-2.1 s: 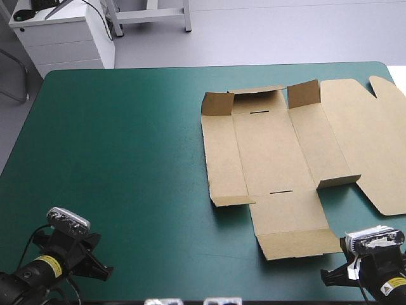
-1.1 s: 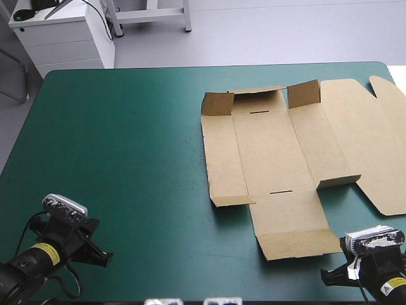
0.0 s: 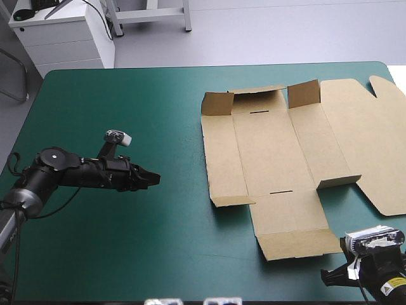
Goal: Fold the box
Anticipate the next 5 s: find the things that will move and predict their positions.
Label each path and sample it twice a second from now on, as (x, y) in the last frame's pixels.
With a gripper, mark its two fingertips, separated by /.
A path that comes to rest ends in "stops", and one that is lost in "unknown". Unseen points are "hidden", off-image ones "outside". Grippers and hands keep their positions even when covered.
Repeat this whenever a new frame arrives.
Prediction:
brown cardboard box: (308, 158) (308, 158) (308, 158) (308, 158) (308, 158) (308, 158) (303, 159) (299, 160) (291, 162) (264, 168) (253, 178)
left gripper: (160, 176)/(159, 182) (167, 162)/(167, 167) (190, 166)/(178, 172) (206, 166)/(195, 172) (220, 166)/(212, 171) (231, 167)/(225, 170) (219, 167)/(214, 170) (206, 167)/(203, 171) (191, 165)/(188, 168) (156, 150)/(153, 151) (166, 140)/(163, 141)

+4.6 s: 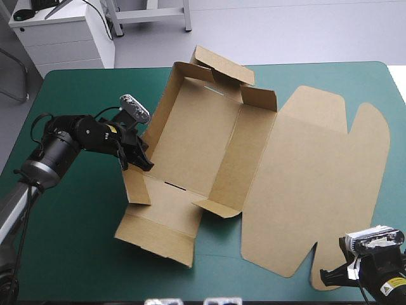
brown cardboard box: (258, 169) (251, 180) (245, 192) (233, 205) (232, 215) (228, 213) (227, 212) stops
left gripper: (148, 147)/(144, 146) (172, 137)/(170, 139) (196, 128)/(195, 132) (192, 130)/(192, 135) (196, 144)/(195, 149) (191, 142)/(190, 147) (189, 140)/(188, 145) (188, 138)/(187, 143) (189, 136)/(187, 141) (190, 134)/(188, 139) (190, 132)/(189, 137)
right gripper: (339, 241)/(343, 239) (339, 241)/(343, 239) (339, 241)/(343, 239) (339, 241)/(343, 239) (339, 241)/(343, 239) (339, 241)/(343, 239) (333, 235)/(337, 232) (334, 200)/(339, 196) (324, 154)/(328, 151) (308, 108)/(312, 106) (296, 84)/(300, 83)

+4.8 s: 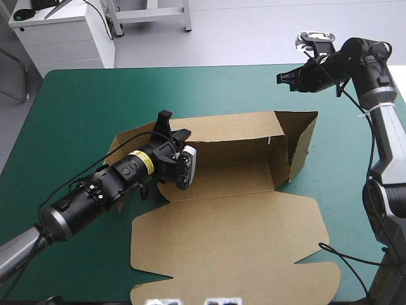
brown cardboard box: (227, 210) (227, 210) (226, 210) (225, 211) (224, 211) (219, 212) (214, 215) (215, 215) (218, 214) (225, 215) (227, 219)
left gripper: (190, 132)/(189, 137) (190, 133)/(189, 138) (190, 134)/(188, 139) (189, 134)/(188, 139) (189, 134)/(188, 140) (188, 134)/(187, 139) (187, 135)/(187, 140) (187, 136)/(187, 141) (189, 137)/(187, 143) (192, 143)/(187, 161) (198, 144)/(190, 178)
right gripper: (297, 77)/(301, 76) (294, 101)/(298, 100) (291, 123)/(294, 122) (287, 138)/(291, 135) (284, 152)/(287, 149) (279, 164)/(280, 160) (273, 180)/(275, 176) (267, 181)/(268, 177) (259, 170)/(261, 166) (270, 161)/(274, 157) (266, 163)/(272, 159)

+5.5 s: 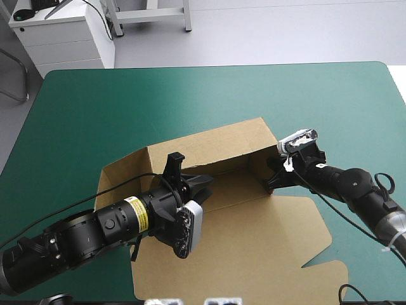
brown cardboard box: (227, 221) (229, 217) (230, 214) (232, 210) (238, 206) (240, 201) (240, 194) (239, 191) (239, 187) (237, 194) (240, 188)
left gripper: (213, 179)/(211, 192) (164, 169)/(163, 178) (115, 158)/(114, 165) (66, 147)/(65, 151) (66, 149)/(66, 153) (66, 148)/(65, 152) (66, 148)/(66, 152) (68, 148)/(67, 152) stops
right gripper: (266, 163)/(272, 159) (273, 160)/(279, 156) (280, 157)/(286, 154) (287, 154)/(292, 151) (294, 151)/(299, 150) (284, 138)/(289, 137) (275, 127)/(280, 126) (271, 131)/(277, 129) (268, 134)/(273, 133) (272, 135)/(277, 134) (288, 124)/(293, 122)

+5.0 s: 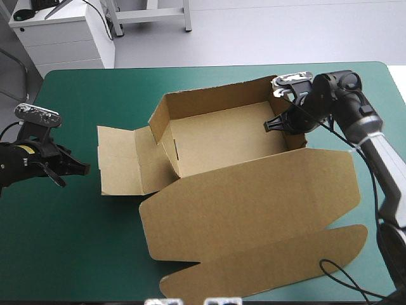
brown cardboard box: (240, 187) (260, 203) (261, 202) (265, 202) (264, 197) (267, 194) (270, 193) (271, 188) (263, 180) (261, 173) (264, 166)
left gripper: (70, 150)/(69, 154) (74, 154)/(74, 158) (92, 163)/(92, 168) (131, 161)/(132, 166) (144, 160)/(145, 165) (159, 152)/(160, 157) (185, 147)/(186, 156) (190, 138)/(191, 149) (182, 125)/(186, 134) (186, 118)/(194, 121) (192, 117)/(205, 113)
right gripper: (287, 123)/(292, 122) (314, 137)/(319, 136) (323, 143)/(329, 141) (324, 143)/(329, 141) (323, 139)/(329, 137) (323, 138)/(329, 136) (322, 136)/(328, 135) (324, 131)/(330, 129) (318, 125)/(324, 124) (318, 120)/(324, 119) (320, 116)/(325, 115)

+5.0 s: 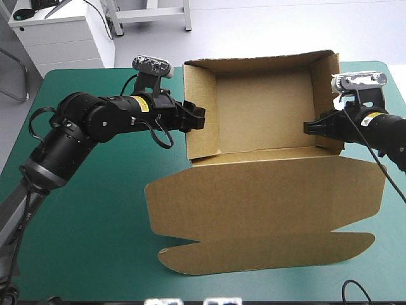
brown cardboard box: (264, 166) (263, 167) (257, 170) (252, 191) (252, 208) (255, 214) (256, 219) stops
left gripper: (192, 117)/(205, 113) (198, 108)/(206, 107) (191, 111)/(197, 112) (187, 128)/(193, 129) (190, 144)/(194, 145) (189, 150)/(197, 152) (184, 148)/(201, 152) (176, 133)/(201, 140) (162, 119)/(185, 126) (121, 118)/(142, 130) (81, 170)/(103, 182)
right gripper: (320, 116)/(325, 115) (319, 118)/(325, 116) (317, 120)/(323, 119) (307, 135)/(312, 135) (301, 151)/(306, 151) (300, 158)/(309, 157) (296, 162)/(315, 159) (295, 158)/(320, 154) (305, 146)/(329, 142) (308, 142)/(332, 139) (308, 143)/(332, 139)

